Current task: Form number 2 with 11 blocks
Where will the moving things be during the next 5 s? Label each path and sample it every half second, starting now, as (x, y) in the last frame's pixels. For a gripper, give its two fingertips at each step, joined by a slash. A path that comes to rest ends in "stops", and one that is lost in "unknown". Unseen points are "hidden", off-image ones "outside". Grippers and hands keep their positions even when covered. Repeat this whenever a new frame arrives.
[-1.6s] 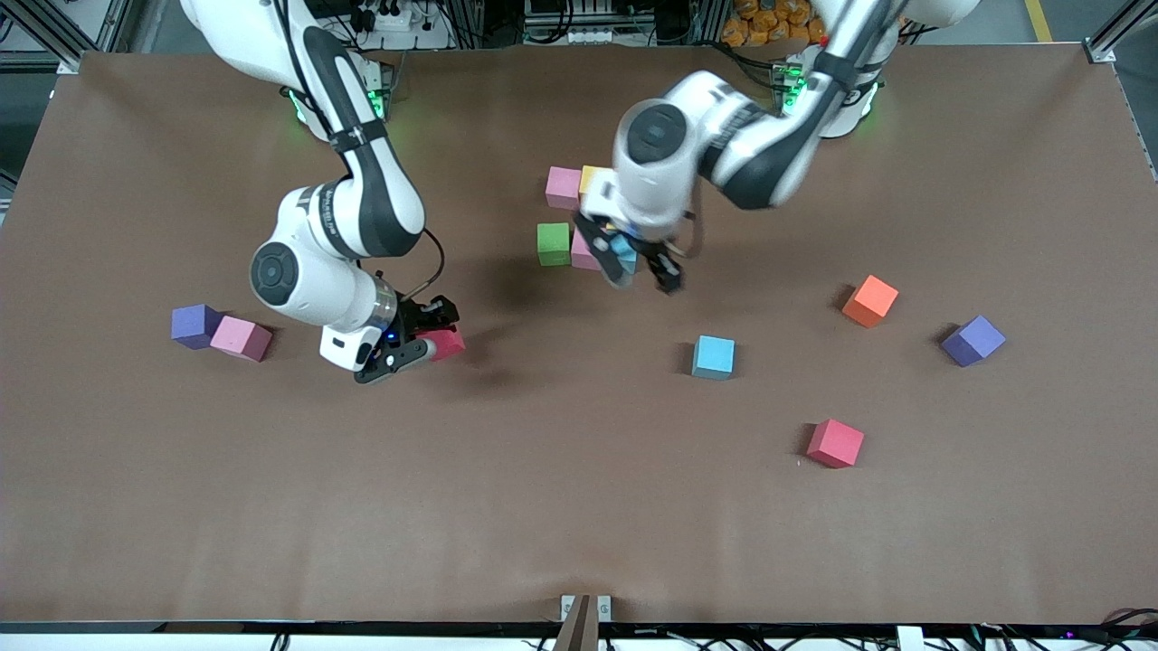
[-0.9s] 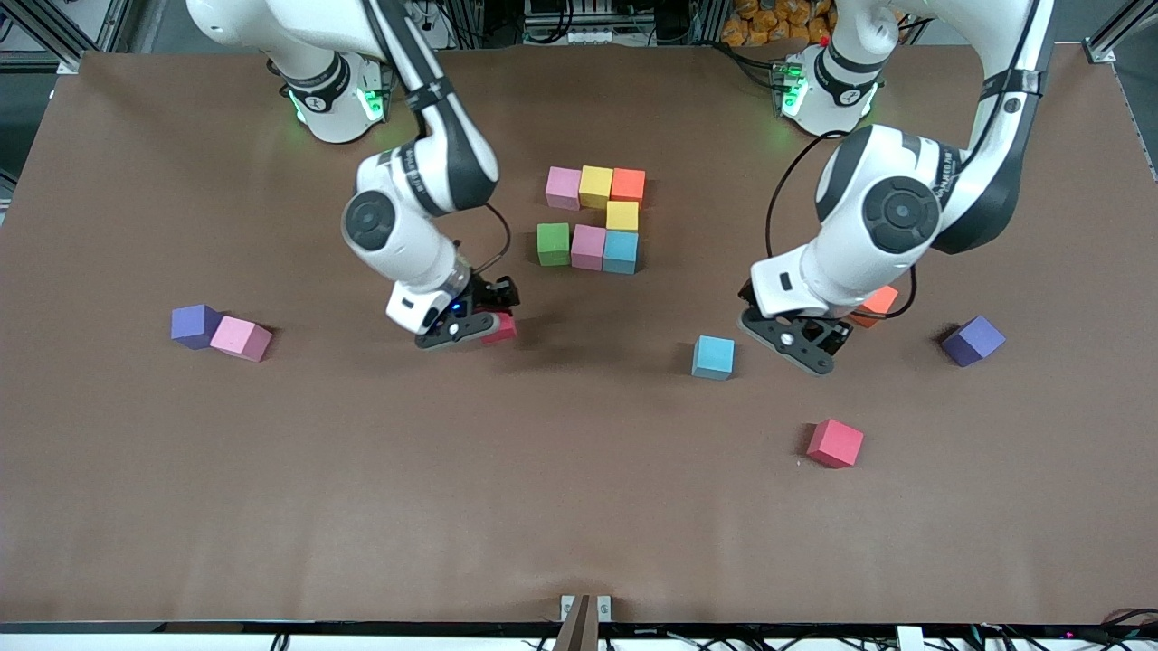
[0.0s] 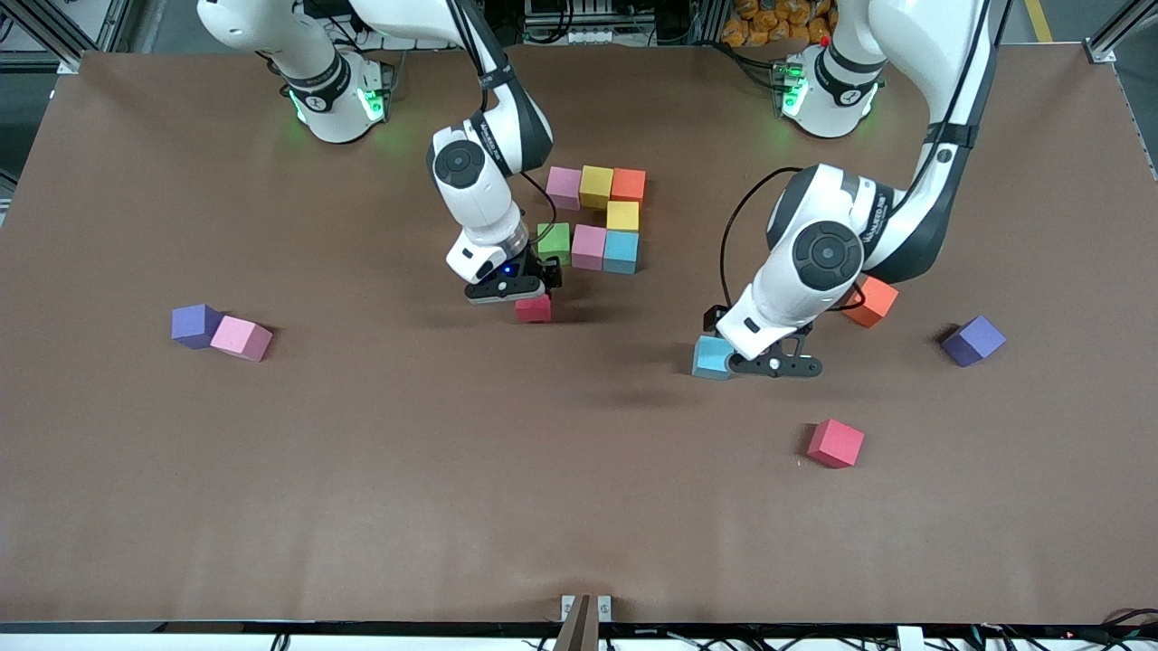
red block: (532, 304) (536, 298) (541, 293) (545, 287) (548, 284) (549, 283) (550, 281) (551, 278) stops
robot's left gripper: (718, 333)/(772, 335) (709, 340)/(761, 344) (702, 344)/(752, 347) (697, 346)/(747, 348) (693, 348)/(743, 350) (690, 348)/(739, 350) (689, 349)/(737, 350) (688, 350)/(736, 352) (687, 353)/(735, 355) (689, 354)/(732, 356) (695, 355)/(725, 357)
robot's right gripper: (520, 300)/(548, 296) (528, 291)/(556, 290) (532, 287)/(560, 288) (535, 284)/(562, 285) (537, 282)/(564, 282) (540, 279)/(567, 279) (540, 278)/(567, 279) (541, 276)/(568, 276) stops

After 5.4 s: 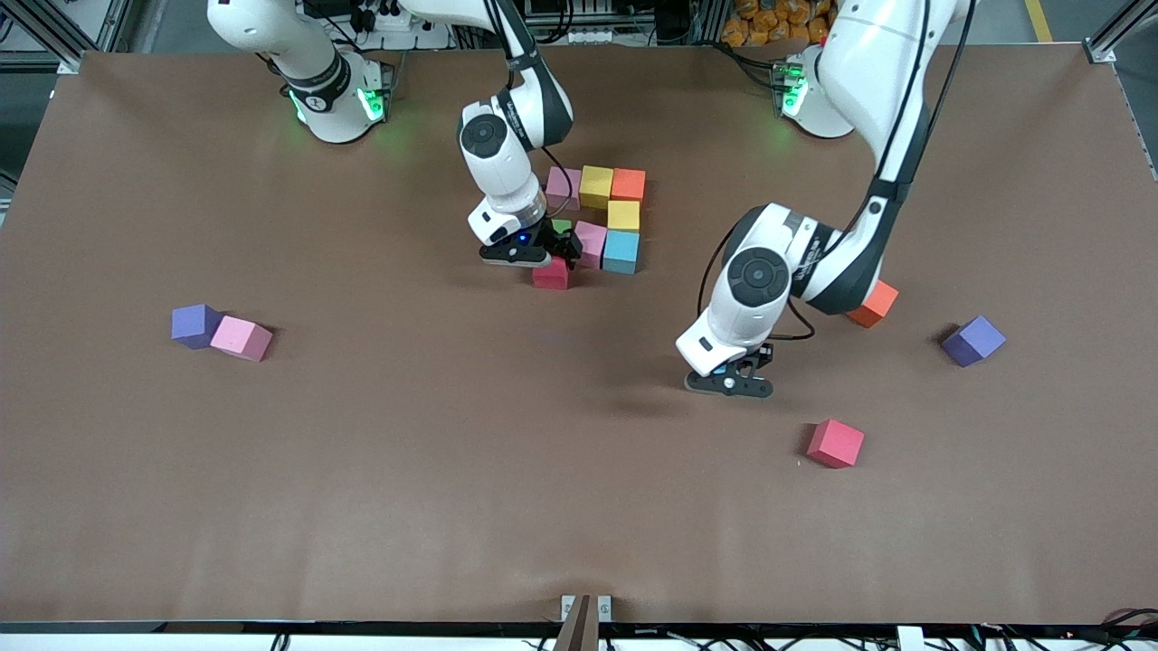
light blue block: hidden hidden hidden hidden (659, 363) (614, 353) (578, 337) (555, 324) (548, 315) (548, 308) (549, 304)
robot's left gripper: (703, 363)/(734, 367) (711, 360)/(742, 364) (714, 362)/(744, 367) (700, 365)/(732, 371) (642, 349)/(674, 355) (602, 341)/(633, 347) (563, 320)/(593, 327) (538, 308)/(567, 315) (535, 305)/(563, 310) stops
robot's right gripper: (529, 263)/(570, 266) (537, 261)/(578, 266) (528, 268)/(569, 274) (474, 301)/(518, 300) (404, 329)/(448, 321) (322, 332)/(369, 327) (246, 316)/(293, 314) (162, 307)/(209, 310) (204, 317)/(244, 324) (212, 326)/(250, 335) (220, 331)/(258, 342)

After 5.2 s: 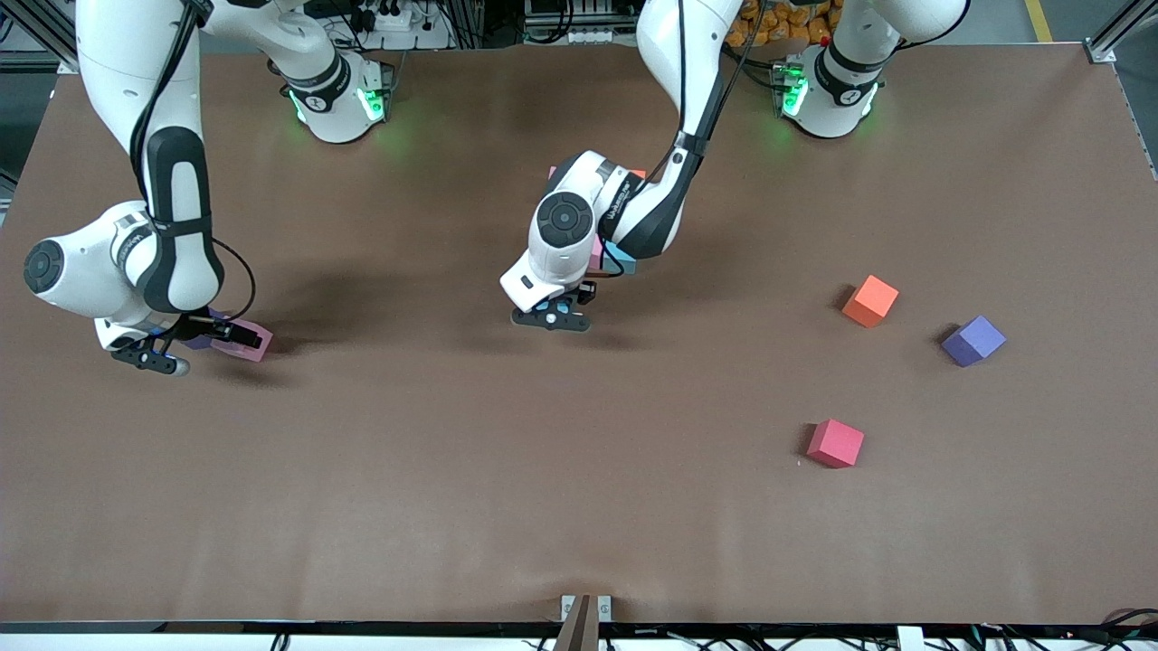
pink block: (241, 338) (245, 342) (250, 346) (282, 355) (316, 364) (351, 364) (373, 362) (381, 365) (411, 365) (443, 359) (475, 351)
robot's left gripper: (537, 300)/(565, 303) (539, 300)/(566, 303) (537, 297)/(564, 301) (537, 297)/(564, 300) (538, 297)/(565, 300) (539, 297)/(565, 300) (528, 291)/(569, 294) (524, 289)/(569, 292) (518, 286)/(564, 292) (527, 285)/(576, 293) (589, 327)/(645, 328)
robot's right gripper: (219, 332)/(257, 342) (227, 337)/(254, 344) (232, 344)/(257, 348) (265, 355)/(291, 354) (302, 366)/(329, 361) (328, 365)/(355, 361) (358, 362)/(385, 357) (363, 365)/(389, 360) (395, 367)/(422, 361) (412, 365)/(440, 357) (440, 357)/(468, 346)

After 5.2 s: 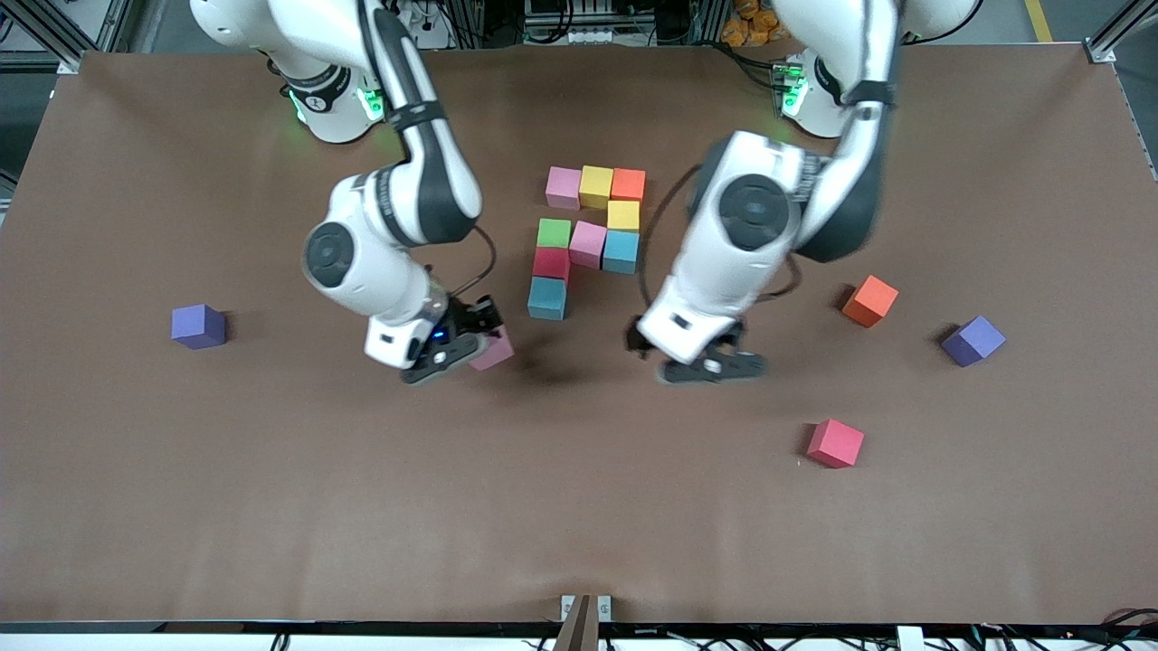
pink block: (489, 347) (534, 332) (579, 318) (589, 304) (587, 302) (581, 303) stops
robot's left gripper: (640, 353)/(698, 349) (731, 381)/(791, 380) (796, 404)/(856, 412) (835, 428)/(892, 448) (836, 435)/(890, 458) (819, 428)/(869, 449) (823, 429)/(872, 451) (820, 431)/(868, 453) (818, 432)/(862, 451) (820, 434)/(850, 449) (811, 428)/(837, 451)
robot's right gripper: (467, 349)/(495, 335) (544, 331)/(566, 309) (578, 321)/(593, 296) (590, 308)/(598, 281) (588, 308)/(592, 282) (580, 310)/(583, 283) (577, 315)/(581, 289) (576, 318)/(581, 285) (575, 320)/(582, 278) (573, 309)/(581, 264) (509, 331)/(528, 284)

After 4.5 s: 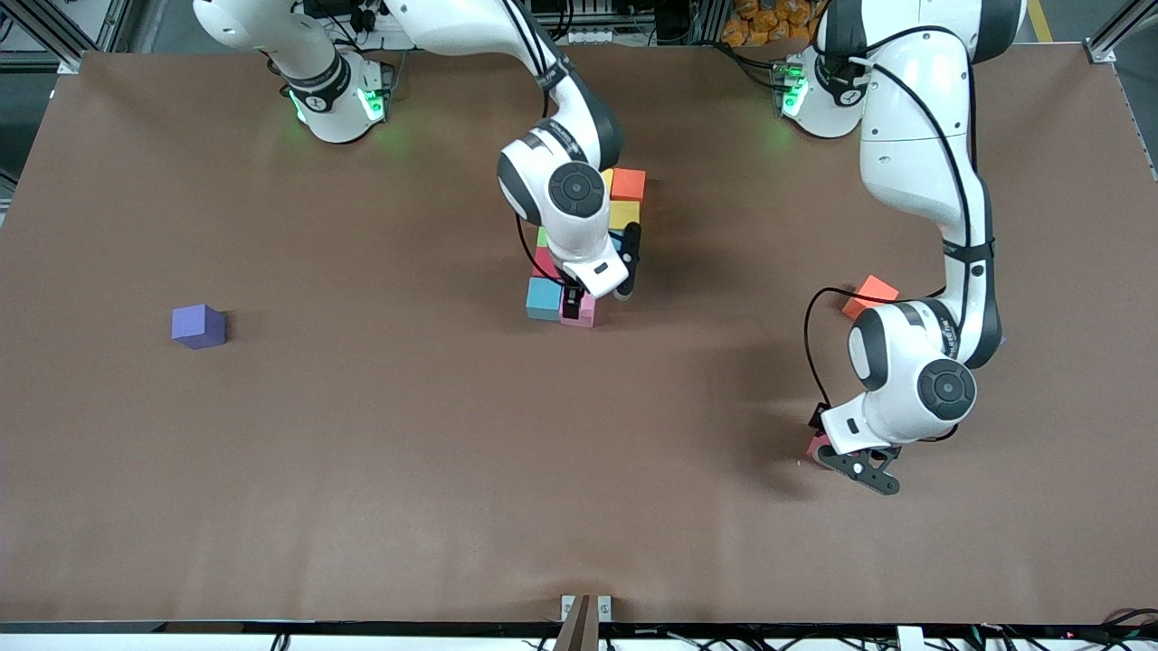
red block: (834, 443) (820, 447) (764, 404) (703, 359) (642, 327) (630, 320) (624, 317) (619, 315) stops
robot's left gripper: (820, 434)/(851, 449) (812, 428)/(838, 452) (757, 391)/(778, 418) (696, 342)/(712, 369) (648, 310)/(660, 337) (635, 305)/(642, 332) (629, 303)/(634, 330) (625, 301)/(628, 328) (619, 298)/(621, 324) stops
robot's right gripper: (573, 309)/(581, 265) (512, 330)/(530, 282) (373, 376)/(410, 331) (216, 407)/(265, 370) (115, 388)/(166, 362) (73, 331)/(127, 313) (61, 273)/(127, 264) (60, 197)/(132, 192) (68, 188)/(141, 183) (62, 185)/(137, 181) (34, 201)/(113, 197)

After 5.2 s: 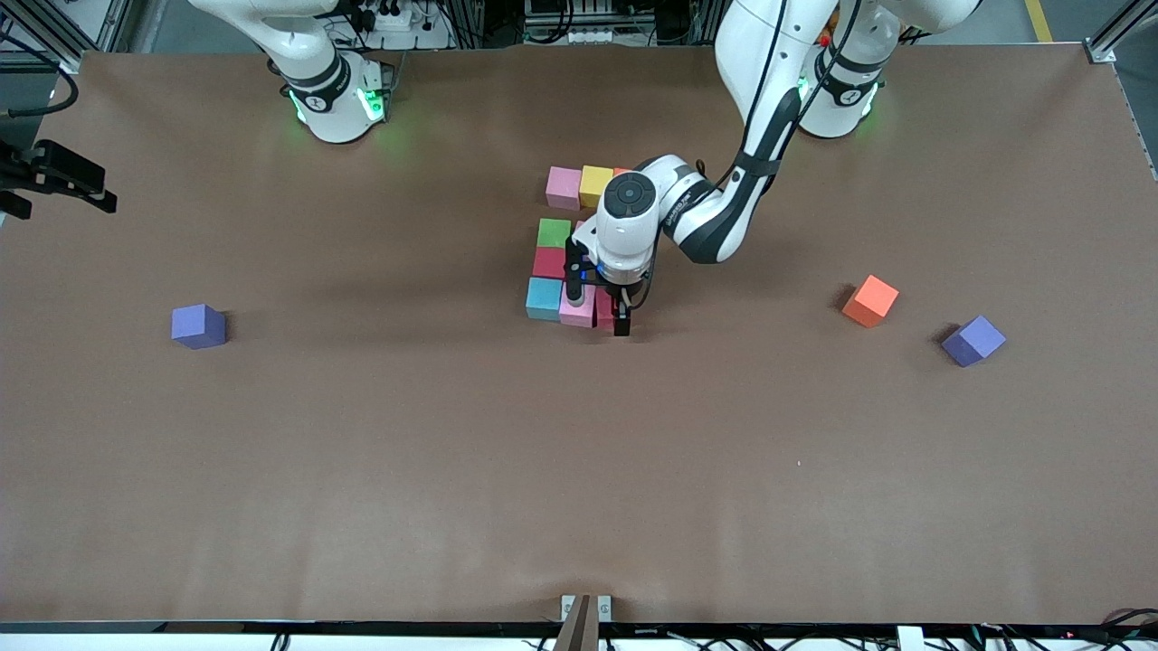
robot's left gripper: (616, 290)/(619, 330) (613, 290)/(616, 331) (610, 290)/(613, 331) (608, 281)/(614, 324) (653, 303)/(675, 349) (761, 339)/(811, 379) (847, 367)/(912, 387) (918, 343)/(986, 354) (986, 291)/(1062, 299) (1068, 251)/(1147, 251) (1026, 242)/(1109, 242)

